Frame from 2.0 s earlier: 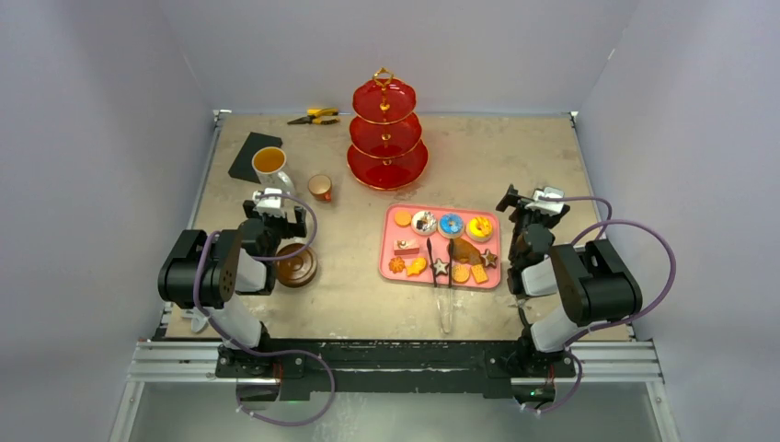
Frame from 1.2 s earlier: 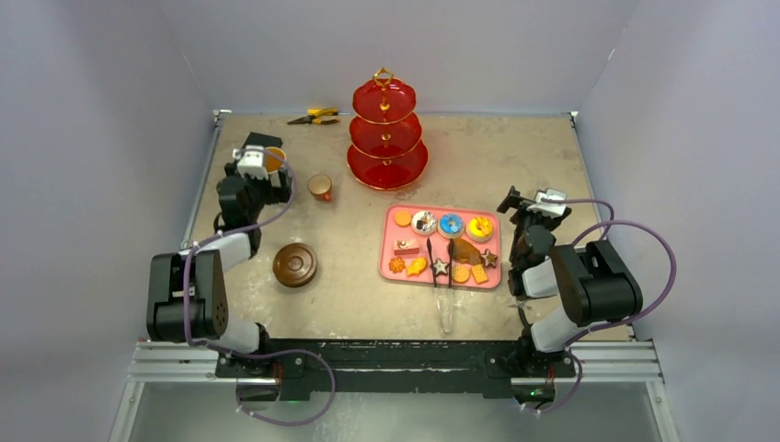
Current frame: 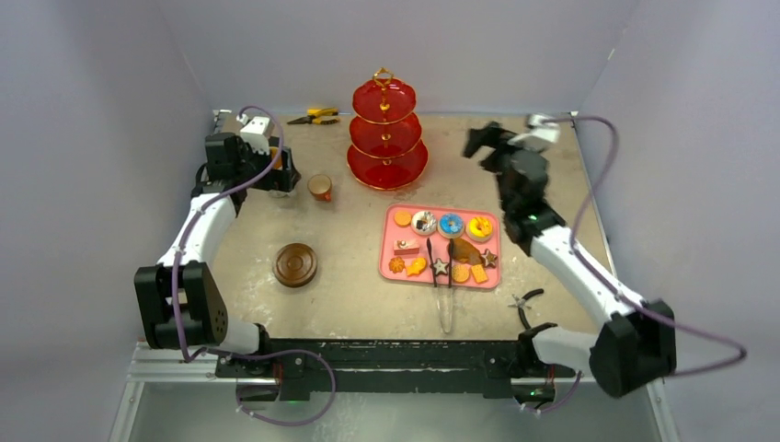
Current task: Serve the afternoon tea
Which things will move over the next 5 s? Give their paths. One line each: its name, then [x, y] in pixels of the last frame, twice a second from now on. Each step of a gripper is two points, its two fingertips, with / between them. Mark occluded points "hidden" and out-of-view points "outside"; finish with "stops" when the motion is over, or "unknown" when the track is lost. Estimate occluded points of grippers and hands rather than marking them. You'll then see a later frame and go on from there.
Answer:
pink tray of pastries: [440, 247] [440, 247] [440, 247] [452, 243] [474, 237] [484, 234] stops
black-tipped metal tongs: [442, 283] [442, 283] [442, 283] [450, 284] [463, 286] [470, 286] stops
robot's left gripper: [268, 170]/[300, 176] [267, 174]/[299, 178] [264, 177]/[297, 180] [262, 174]/[295, 178] [263, 171]/[296, 175] [263, 171]/[296, 175] [269, 172]/[301, 176] [325, 120]/[354, 132] [364, 80]/[389, 96] [384, 86]/[396, 96] [394, 80]/[396, 83]
robot's right gripper: [471, 130]/[505, 141] [372, 216]/[405, 214] [359, 238]/[389, 234] [375, 235]/[386, 235] [417, 220]/[418, 220] [422, 213]/[447, 215] [428, 212]/[457, 218] [409, 214]/[437, 218] [412, 207]/[439, 212] [419, 203]/[444, 208] [431, 199]/[454, 206]

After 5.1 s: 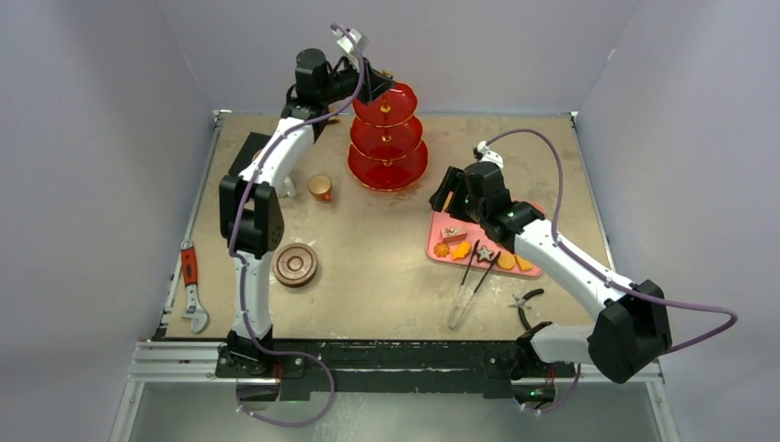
red three-tier cake stand: [386, 139] [383, 156] [376, 172] [370, 186] stops
black-tipped metal tongs: [470, 284] [470, 284] [470, 284] [470, 284] [470, 284] [470, 284] [468, 282] [465, 278] [447, 242] [421, 204] [392, 201]
robot's left gripper: [394, 81]/[396, 83] [392, 97]/[393, 98] [385, 117]/[386, 119] [378, 126]/[385, 137] [358, 116]/[375, 135] [307, 82]/[333, 101] [304, 98]/[330, 118] [308, 107]/[331, 131] [334, 130]/[345, 159] [369, 156]/[369, 188] [373, 158]/[367, 185]
robot's right gripper: [432, 199]/[455, 206] [433, 199]/[455, 206] [433, 203]/[456, 209] [433, 206]/[458, 214] [448, 226]/[475, 235] [449, 260]/[475, 269] [457, 269]/[468, 272] [461, 267]/[461, 267] [430, 211]/[430, 211] [406, 212]/[406, 212] [382, 203]/[382, 203]

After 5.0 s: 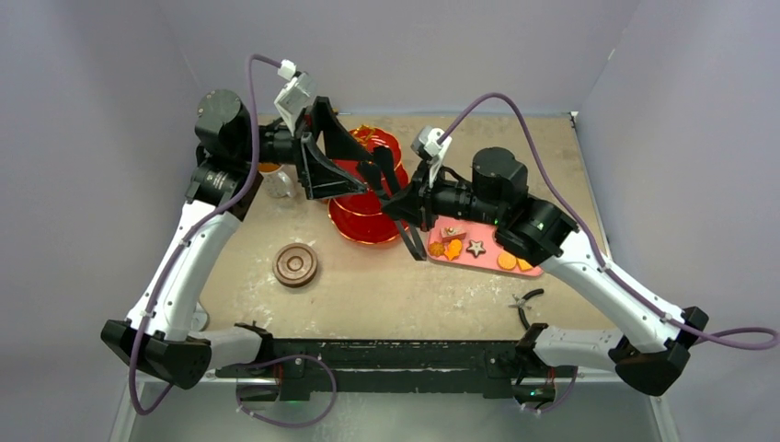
black-tipped metal tongs: [392, 201] [389, 199] [386, 196] [385, 193] [382, 191] [385, 179] [388, 167] [383, 168] stops
robot's left gripper: [373, 156]/[367, 185] [373, 167]/[372, 172] [373, 167]/[372, 169] [370, 167]/[369, 169] [363, 172]/[363, 175] [366, 122]/[362, 173] [364, 144]/[360, 183] [377, 160]/[372, 170] [375, 161]/[376, 163] [377, 163]/[377, 163] [384, 158]/[385, 158]
robot's right gripper: [382, 204]/[382, 204] [375, 203]/[375, 203] [375, 224]/[389, 195] [397, 196]/[419, 172] [381, 202]/[389, 189] [389, 176]/[389, 176] [397, 177]/[398, 177] [387, 178]/[387, 178] [378, 182]/[378, 182] [376, 183]/[376, 183] [383, 179]/[383, 179]

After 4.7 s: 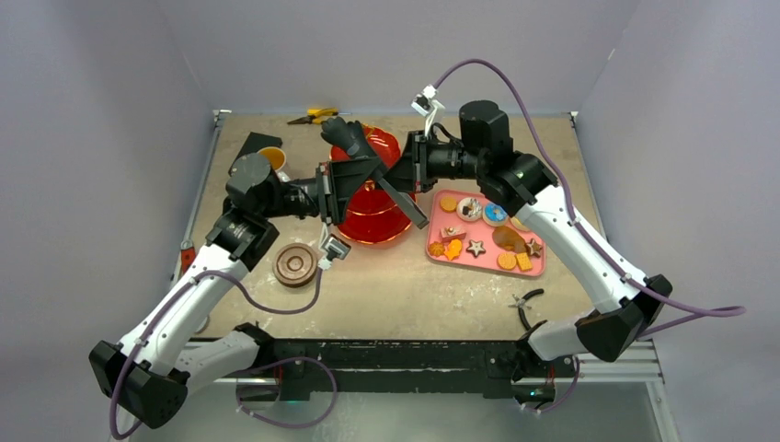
black-tipped metal tongs: [373, 170] [381, 166] [392, 167] [403, 167] [408, 166] [409, 163] [406, 165] [394, 194] [407, 178] [412, 184] [417, 191]
robot's left gripper: [380, 161]/[380, 162] [388, 157]/[388, 157] [402, 161]/[402, 161] [413, 160]/[413, 160] [420, 158]/[420, 158] [421, 154]/[421, 154] [407, 155]/[407, 155] [391, 178]/[392, 179] [392, 149]/[394, 152] [414, 189]/[414, 192] [421, 194]/[421, 197]
robot's right gripper: [379, 182]/[379, 182] [386, 178]/[386, 178] [394, 178]/[394, 178] [403, 181]/[403, 181] [407, 181]/[407, 181] [404, 179]/[413, 179] [410, 152]/[431, 149] [418, 152]/[437, 141] [436, 209]/[451, 167] [443, 222]/[448, 163] [435, 237]/[426, 176]

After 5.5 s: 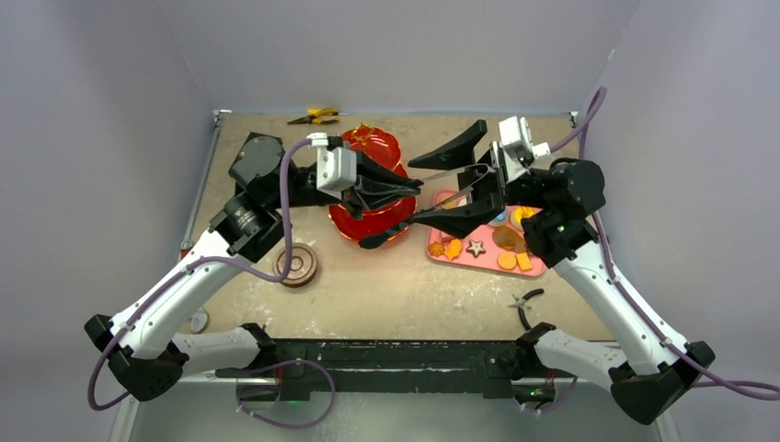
black-tipped metal tongs: [422, 199] [424, 197] [427, 191] [436, 166] [441, 139] [441, 137] [442, 140] [442, 139] [441, 139] [441, 140] [459, 158]
robot's left gripper: [421, 185]/[421, 188] [420, 180]/[420, 191] [405, 148]/[414, 198] [374, 117]/[394, 174] [401, 134]/[413, 187] [426, 128]/[436, 163] [425, 138]/[428, 146] [419, 132]/[423, 141] [418, 137]/[422, 146] [423, 135]/[436, 176] [386, 102]/[419, 153]
robot's right gripper: [413, 212]/[410, 162] [412, 193]/[412, 175] [414, 195]/[414, 184] [427, 165]/[431, 155] [424, 133]/[429, 126] [430, 134]/[435, 128] [432, 141]/[437, 135] [423, 149]/[433, 136] [420, 144]/[426, 135] [424, 144]/[429, 138] [447, 153]/[457, 148]

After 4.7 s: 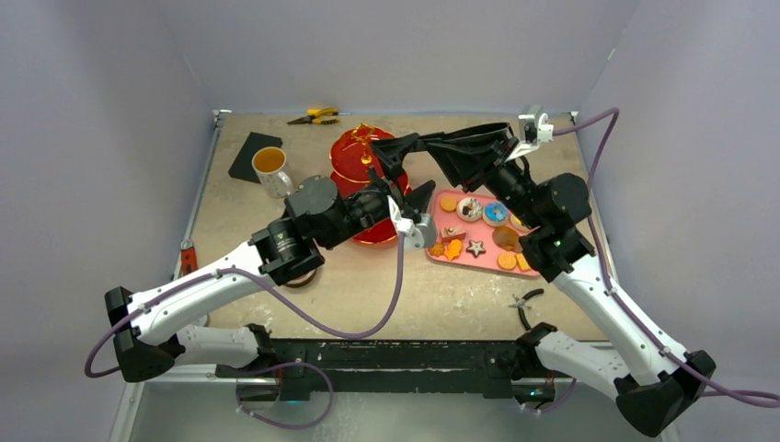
black-tipped metal tongs: [441, 142] [467, 166] [480, 190] [465, 229] [458, 253] [459, 258] [459, 258] [458, 252] [455, 234] [447, 241] [444, 243]
robot's left gripper: [421, 136]/[435, 181] [355, 84]/[398, 130] [334, 65]/[381, 101] [335, 72]/[381, 106] [341, 80]/[384, 116] [352, 97]/[390, 136] [358, 109]/[393, 149] [361, 114]/[394, 156] [390, 174]/[391, 219] [415, 205]/[399, 226] [436, 224]/[420, 234]
robot's right gripper: [429, 142]/[436, 136] [456, 164]/[468, 161] [469, 182]/[490, 181] [467, 193]/[489, 194] [460, 207]/[480, 209] [457, 235]/[467, 237] [462, 241]/[475, 246] [469, 252]/[470, 252] [457, 226]/[458, 226] [438, 231]/[439, 231] [439, 231]/[440, 231]

